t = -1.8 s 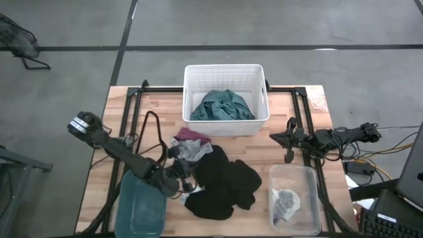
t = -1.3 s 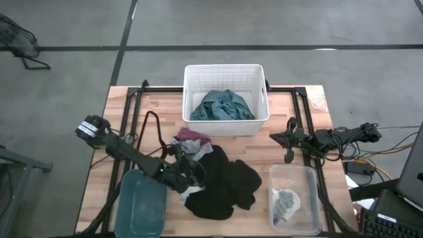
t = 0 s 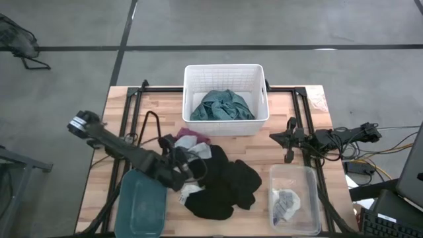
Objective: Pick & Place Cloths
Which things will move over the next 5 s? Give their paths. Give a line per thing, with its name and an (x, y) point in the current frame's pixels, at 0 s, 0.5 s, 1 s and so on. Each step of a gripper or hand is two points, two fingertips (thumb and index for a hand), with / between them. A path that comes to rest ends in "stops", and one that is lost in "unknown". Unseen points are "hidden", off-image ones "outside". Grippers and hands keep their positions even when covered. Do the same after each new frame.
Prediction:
light gray cloth: (192, 149) (173, 168) (149, 206) (152, 203) (153, 201) (150, 201) (146, 202) stops
robot's left gripper: (191, 151)/(191, 151) (165, 166)/(165, 166) (142, 203)/(142, 203) (146, 206)/(147, 207) (145, 199)/(148, 203) (146, 184)/(151, 190) (180, 174)/(184, 182) (190, 145)/(195, 151) (184, 138)/(189, 143) (182, 137)/(187, 143) (185, 140)/(189, 145)

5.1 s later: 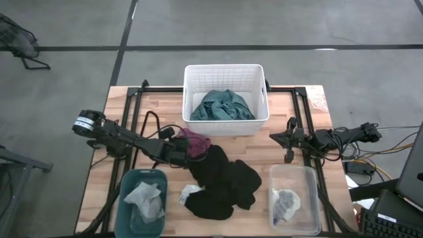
maroon cloth: (193, 143) (192, 144) (184, 151) (187, 161) (153, 210) (150, 206) (148, 204) (151, 205) (158, 205) stops
teal plastic bin: (141, 204) (141, 204) (141, 204) (141, 204) (141, 204) (141, 204) (142, 204) (144, 205) (149, 206) stops
robot's left gripper: (186, 141)/(189, 145) (188, 154)/(188, 154) (183, 153)/(183, 154) (168, 159)/(168, 159) (139, 197)/(139, 197) (124, 205)/(124, 205) (134, 202)/(135, 202) (143, 211)/(144, 211) (147, 204)/(149, 206) (154, 194)/(155, 198) (185, 187)/(186, 194)

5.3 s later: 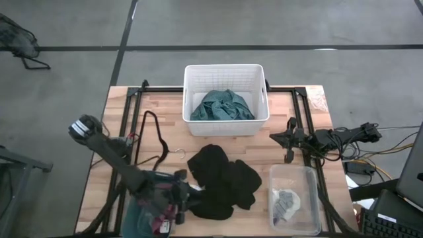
small black cloth: (210, 204) (209, 204) (209, 204) (208, 201) (208, 197) (193, 193) (173, 204) (155, 213) (148, 213) stops
robot's left gripper: (202, 195)/(202, 203) (209, 209)/(209, 217) (207, 207)/(207, 214) (206, 205)/(206, 206) (205, 198)/(205, 199) (192, 192)/(192, 192) (168, 201)/(168, 202) (145, 213)/(145, 213) (145, 211)/(145, 212) (154, 207)/(156, 209) (160, 195)/(165, 204)

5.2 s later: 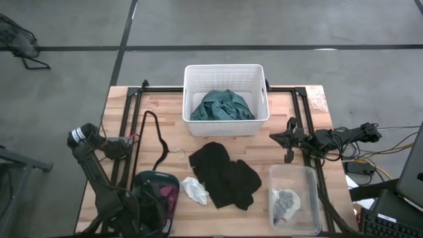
white sock: (194, 190) (195, 190) (196, 191) (196, 191) (196, 191) hidden hidden hidden (214, 184) (228, 181) (234, 180)
robot's left gripper: (166, 188)/(171, 198) (192, 182)/(196, 192) (197, 182)/(200, 191) (194, 186)/(197, 195) (200, 183)/(202, 193) (200, 184)/(201, 193) (201, 186)/(202, 192) (202, 189)/(202, 190) (211, 176)/(211, 176) (227, 175)/(227, 176) (233, 175)/(233, 176)

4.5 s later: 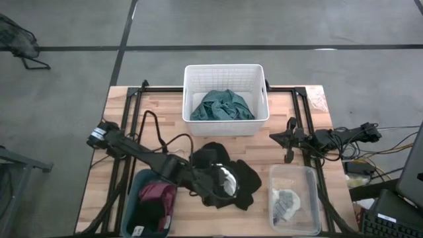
white sock: (228, 181) (234, 180) (229, 171) (225, 162) (223, 153) (224, 151) (228, 156) (230, 160) (247, 166) (267, 173) (287, 180)
hand (bare) on the right: outside outside outside outside outside outside outside (394, 89)/(396, 94) (357, 84)/(360, 88) (312, 77)/(315, 80) (266, 69)/(270, 73)
robot's left gripper: (227, 175)/(227, 176) (233, 175)/(233, 176) (231, 171)/(231, 172) (225, 163)/(226, 164) (221, 149)/(221, 150) (221, 145)/(222, 146) (225, 150)/(226, 151) (230, 158)/(230, 160) stops
robot's right gripper: (269, 136)/(269, 136) (269, 135)/(269, 135) (272, 131)/(272, 131) (276, 141)/(276, 141) (254, 153)/(253, 147) (237, 166)/(235, 151) (231, 169)/(228, 153) (230, 164)/(228, 157) (235, 161)/(234, 160) (256, 168)/(256, 168) (289, 183)/(289, 183)

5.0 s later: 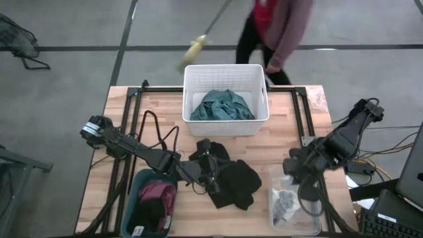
large black garment: (225, 175) (225, 175) (225, 175) (225, 175) (225, 175) (226, 175) (227, 174) (231, 170) (234, 167) (235, 162) (230, 164)
hand (blue glove) on the left: outside (160, 5)/(157, 9) (124, 11)/(122, 15) (56, 66)/(57, 72) (69, 126)/(71, 131) (77, 139)/(80, 143) (74, 140)/(77, 144) (49, 136)/(49, 140) (23, 132)/(20, 137) (29, 115)/(24, 119) (44, 85)/(40, 88)
hand (bare) on the right: (266, 69)/(270, 73) (221, 65)/(224, 68) (145, 71)/(149, 75) (119, 80)/(124, 83) (112, 83)/(120, 82) (111, 83)/(121, 82) (111, 83)/(121, 83) (109, 83)/(118, 84) (106, 83)/(115, 85) (99, 87)/(107, 88) (97, 92)/(104, 94)
robot's left gripper: (229, 159)/(229, 161) (229, 160)/(229, 161) (224, 161)/(224, 162) (221, 162)/(222, 163) (220, 174)/(220, 185) (219, 170)/(220, 183) (222, 174)/(223, 179) (227, 171)/(227, 173) (226, 158)/(227, 160) (230, 154)/(230, 157) (228, 151)/(228, 153)
robot's right gripper: (289, 183)/(289, 183) (291, 199)/(291, 198) (287, 198)/(287, 194) (289, 197)/(289, 185) (285, 188)/(283, 173) (282, 192)/(278, 178) (279, 197)/(275, 185) (271, 200)/(266, 185) (258, 188)/(256, 172) (244, 172)/(246, 155) (229, 177)/(229, 161)

